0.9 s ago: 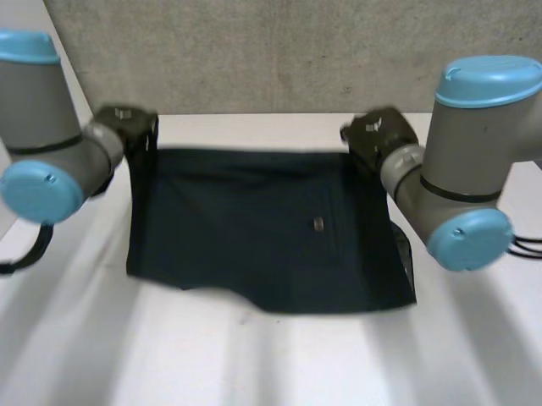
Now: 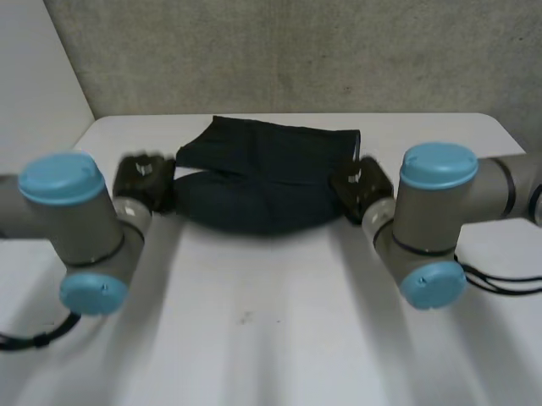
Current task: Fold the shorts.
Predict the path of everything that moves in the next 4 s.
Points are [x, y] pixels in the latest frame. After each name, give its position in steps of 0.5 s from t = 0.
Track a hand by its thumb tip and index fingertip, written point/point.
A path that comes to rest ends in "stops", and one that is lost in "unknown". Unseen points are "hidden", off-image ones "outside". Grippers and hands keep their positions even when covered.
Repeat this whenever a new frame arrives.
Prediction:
dark shorts: [267, 177] [272, 277] [284, 263] [284, 241] [285, 239] [306, 249] [325, 256] [331, 259] [336, 261]
left robot hand: [169, 195]/[171, 178] [145, 328]/[150, 315] [179, 223]/[188, 207] [218, 176]/[228, 131] [201, 205]/[212, 146] [188, 220]/[200, 151] [182, 228]/[195, 151] [179, 230]/[193, 152] [163, 220]/[174, 138]
right robot hand: [348, 212]/[337, 192] [404, 339]/[386, 314] [395, 249]/[383, 231] [400, 200]/[390, 144] [399, 273]/[389, 234] [428, 293]/[416, 261] [457, 292]/[444, 260] [430, 286]/[418, 256] [235, 279]/[219, 257]

